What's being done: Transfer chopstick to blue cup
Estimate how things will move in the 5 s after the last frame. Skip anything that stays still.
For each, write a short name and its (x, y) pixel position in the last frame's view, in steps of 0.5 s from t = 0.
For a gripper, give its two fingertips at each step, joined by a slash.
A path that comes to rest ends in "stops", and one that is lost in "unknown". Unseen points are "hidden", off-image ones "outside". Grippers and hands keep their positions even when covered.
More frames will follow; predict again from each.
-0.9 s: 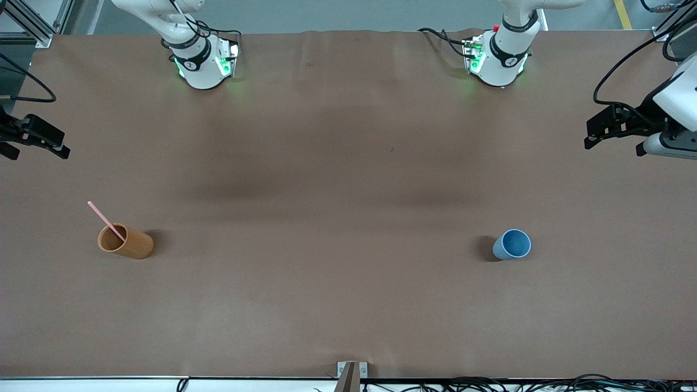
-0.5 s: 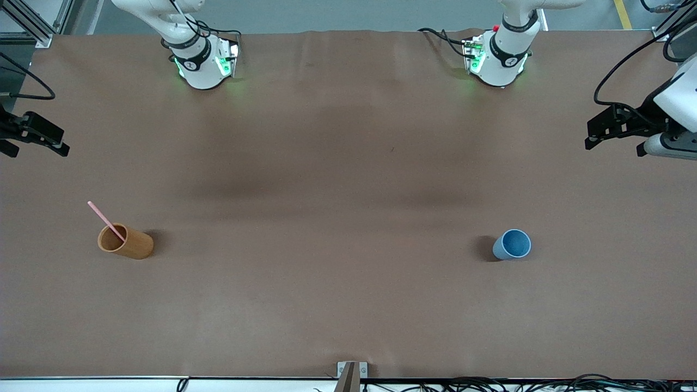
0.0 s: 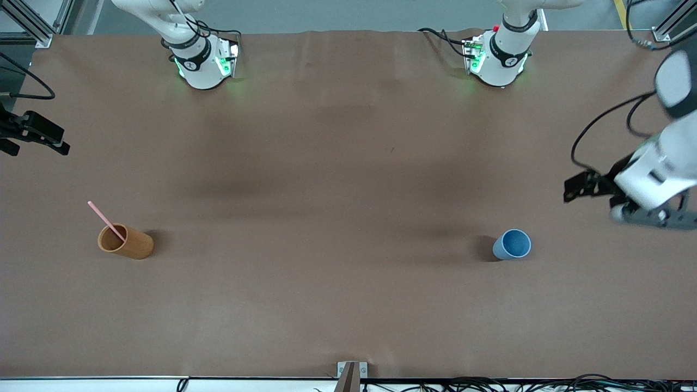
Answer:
pink chopstick: (114, 228) (114, 228) (114, 228) (114, 228) (114, 228) (115, 228) (112, 228) (95, 221) (100, 211) (164, 193) (261, 172)
blue cup: (512, 245) (512, 245) (512, 245) (510, 245) (463, 237) (406, 224) (363, 211) (355, 212) stops
robot's left gripper: (566, 199)/(608, 204) (527, 244)/(561, 247) (509, 244)/(539, 247) (513, 245)/(523, 246) (501, 248)/(503, 248) (405, 220)/(407, 220) (373, 209)/(375, 209) (365, 209)/(367, 209) (359, 216)/(373, 213) (451, 217)/(488, 211) (548, 182)/(592, 189)
robot's right gripper: (19, 152)/(66, 151) (20, 179)/(55, 175) (61, 201)/(85, 197) (81, 206)/(98, 204) (90, 209)/(99, 208) (94, 209)/(97, 208) (88, 209)/(91, 209) (62, 199)/(65, 199) (71, 188)/(75, 188) (142, 168)/(147, 169) (254, 145)/(258, 146)

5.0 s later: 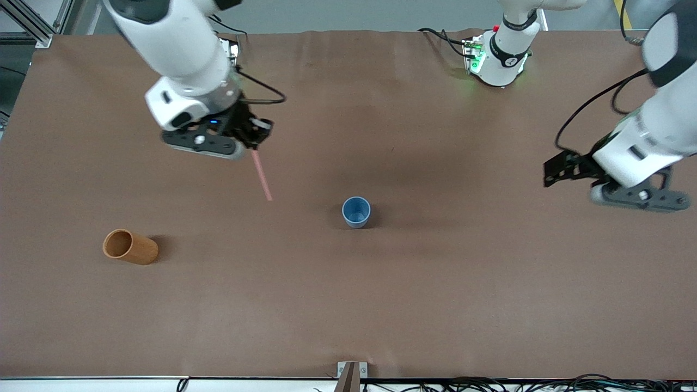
pink chopstick: (260, 172) (326, 184) (351, 186) (357, 194) stops
robot's left gripper: (547, 183)/(591, 189) (567, 166)/(613, 173) (570, 165)/(615, 171) (559, 161)/(605, 167) stops
robot's right gripper: (252, 145)/(257, 146) (320, 161)/(324, 162) (346, 165)/(350, 166) (353, 175)/(357, 176) (352, 177)/(360, 178) (337, 180)/(363, 186) (253, 182)/(292, 190) (126, 186)/(164, 194) (51, 159)/(91, 167) (11, 147)/(58, 152) (15, 143)/(63, 145)

